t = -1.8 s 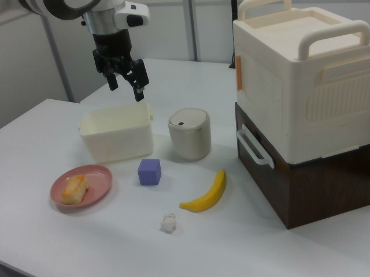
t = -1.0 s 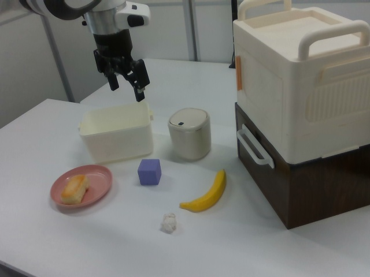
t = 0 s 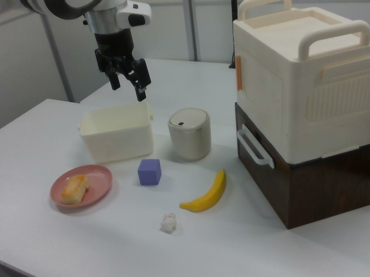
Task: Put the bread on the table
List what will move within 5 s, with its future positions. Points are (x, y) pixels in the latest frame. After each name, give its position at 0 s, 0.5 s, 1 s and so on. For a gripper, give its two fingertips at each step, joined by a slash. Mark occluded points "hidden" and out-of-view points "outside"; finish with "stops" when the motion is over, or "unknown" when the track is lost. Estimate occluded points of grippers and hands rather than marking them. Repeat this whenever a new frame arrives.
gripper: (141, 99)/(118, 89) (142, 98)/(118, 89) (146, 98)/(121, 93) (133, 104)/(108, 100) (108, 117)/(82, 114) (89, 128)/(62, 127) (88, 152)/(61, 154) (91, 172)/(64, 179) (93, 183)/(67, 191) (83, 182)/(56, 191) (83, 190)/(56, 198)

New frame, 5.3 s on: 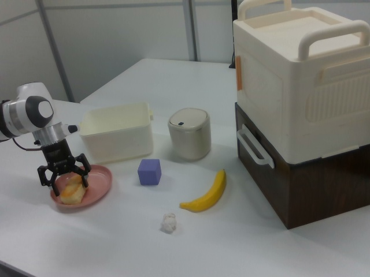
bread: (75, 189) (76, 189) (87, 187) (103, 183) (120, 179) (126, 194) (135, 206) (139, 210) stops
gripper: (86, 187)/(60, 196) (81, 190)/(73, 192) (89, 180)/(84, 181) (108, 166)/(105, 166) (124, 175)/(121, 175) (128, 194)/(125, 195) (139, 201)/(127, 203) (148, 195)/(121, 199) (149, 156)/(125, 158) (141, 107)/(118, 103) (127, 98)/(105, 87)

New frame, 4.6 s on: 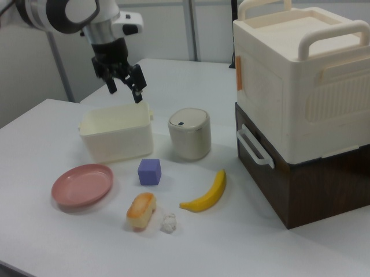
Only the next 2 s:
gripper: (138, 101)/(115, 94) (125, 99)/(104, 87) (120, 99)/(102, 84) (116, 99)/(97, 83) (116, 95)/(96, 81)

